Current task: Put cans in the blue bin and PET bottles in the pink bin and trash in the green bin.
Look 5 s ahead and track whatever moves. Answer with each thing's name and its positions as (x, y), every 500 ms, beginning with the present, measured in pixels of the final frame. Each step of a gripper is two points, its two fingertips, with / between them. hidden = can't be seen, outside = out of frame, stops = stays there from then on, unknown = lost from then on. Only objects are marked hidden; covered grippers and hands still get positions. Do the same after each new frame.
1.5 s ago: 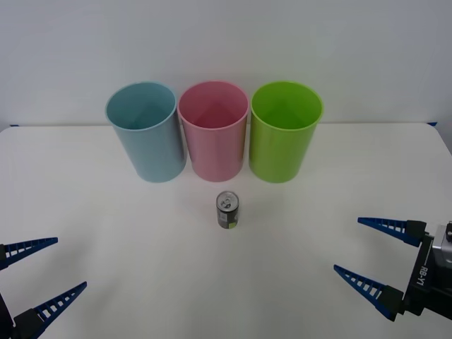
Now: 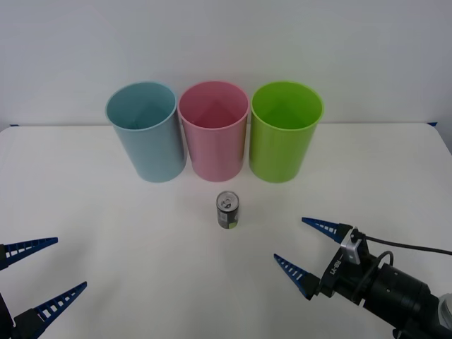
small black drink can: (227, 210) (227, 210) (227, 210) (227, 210) (227, 210) (227, 210) (227, 210) (227, 210) (226, 211) (227, 213) (240, 215)
robot's right gripper: (277, 255)/(302, 221) (259, 253)/(287, 221) (240, 243)/(271, 214) (228, 237)/(259, 212) (216, 228)/(248, 204) (207, 223)/(238, 199) (205, 220)/(237, 197) (209, 215)/(232, 198) (219, 204)/(221, 202) (216, 204)/(218, 202) (229, 207)/(231, 205)

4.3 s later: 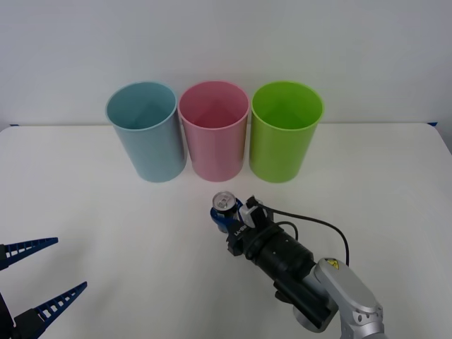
small black drink can: (225, 212) (230, 214) (252, 217) (253, 196) (228, 144) (187, 94) (163, 75) (146, 71) (129, 67) hidden hidden
robot's right gripper: (217, 204)/(220, 202) (221, 206)/(223, 204) (240, 209)/(242, 206) (242, 190)/(244, 187) (216, 134)/(219, 131) (171, 78)/(175, 76) (142, 49)/(146, 47) (120, 44)/(123, 43) (119, 61)/(122, 59) (126, 76)/(128, 74) (119, 81)/(137, 72)

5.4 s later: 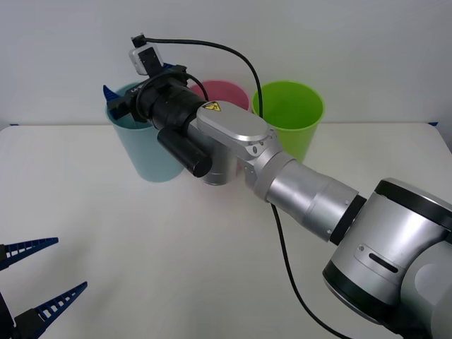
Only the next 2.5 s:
robot's right gripper: (106, 87)/(148, 66) (97, 67)/(140, 45) (130, 81)/(168, 52) (188, 139)/(216, 99) (244, 209)/(265, 163) (289, 251)/(301, 200)

